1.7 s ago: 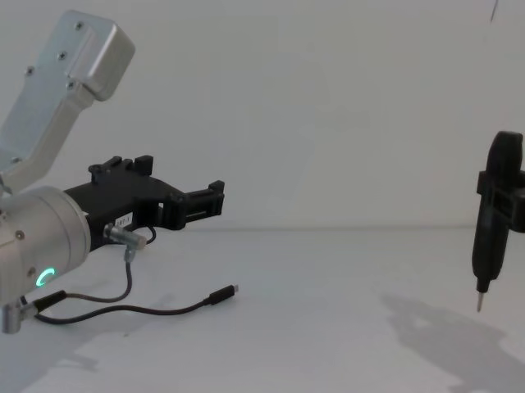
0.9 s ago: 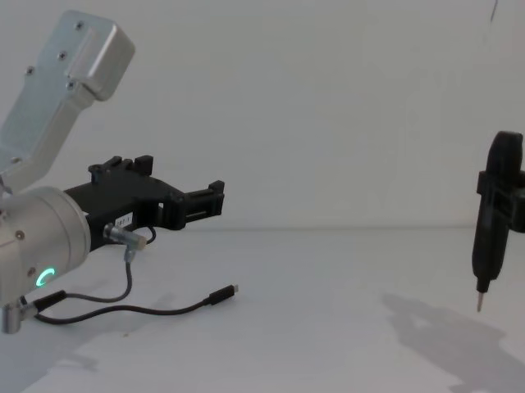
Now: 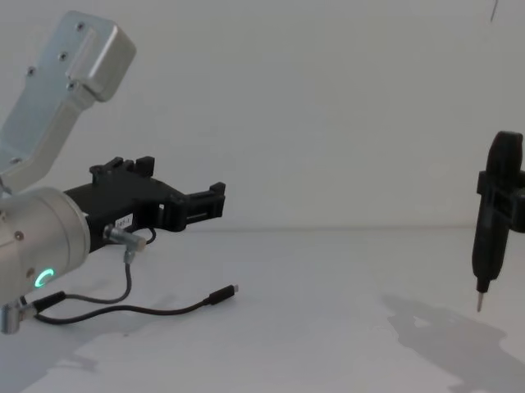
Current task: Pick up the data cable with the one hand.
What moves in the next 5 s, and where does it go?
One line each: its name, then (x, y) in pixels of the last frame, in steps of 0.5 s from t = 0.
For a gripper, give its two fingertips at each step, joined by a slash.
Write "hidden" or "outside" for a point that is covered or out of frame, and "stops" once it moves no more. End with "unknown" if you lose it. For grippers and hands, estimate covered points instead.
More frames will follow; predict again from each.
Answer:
black data cable: (108, 272) (108, 272) (108, 272) (108, 272) (108, 272) (108, 272) (108, 272) (108, 272) (107, 270) (100, 266) (95, 266)
left gripper: (219, 199)/(147, 168) (204, 224)/(139, 190) (189, 249)/(131, 212) (176, 258)/(122, 226) (173, 287)/(125, 249) (166, 297)/(119, 260) (157, 303)/(107, 268) (156, 314)/(107, 278) (154, 314)/(115, 284) (144, 307)/(126, 292) (145, 301)/(131, 290)

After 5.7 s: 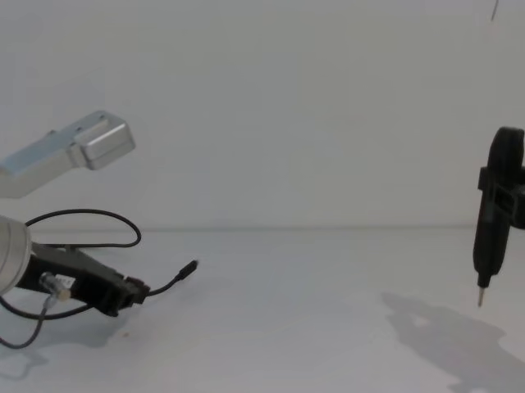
black data cable: (89, 265) (124, 253) (168, 247) (211, 252) (233, 254) (244, 254) stops
black voltage tester pen: (497, 208) (507, 170) (491, 138) (464, 118) (470, 116) (479, 112) (479, 99) (477, 91) (475, 97) (477, 109) (476, 107)
left gripper: (146, 293)/(139, 287) (188, 270)/(181, 264) (235, 255)/(230, 248) (288, 250)/(284, 243) (311, 248)/(309, 242) (322, 248)/(320, 242) stops
right gripper: (483, 179)/(508, 175) (498, 142)/(519, 141) (485, 109)/(505, 111) (461, 89)/(480, 92) (464, 87)/(483, 89) (472, 81)/(490, 84) (476, 64)/(492, 69) (476, 53)/(491, 60) (472, 60)/(488, 66) (472, 76)/(488, 80) (472, 74)/(488, 78)

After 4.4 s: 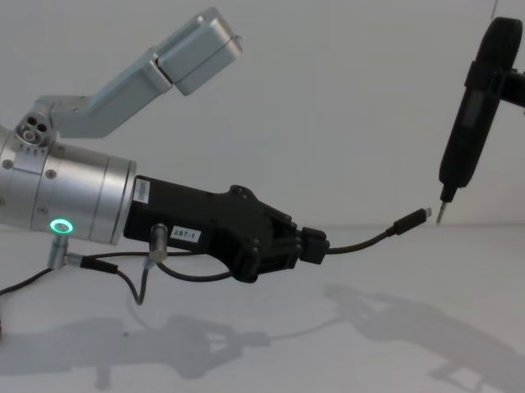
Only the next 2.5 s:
black voltage tester pen: (477, 110) (477, 108) (476, 103) (474, 101) stops
right gripper: (472, 76)/(488, 80) (472, 75)/(488, 79) (471, 70)/(487, 74) (470, 68)/(485, 72) stops

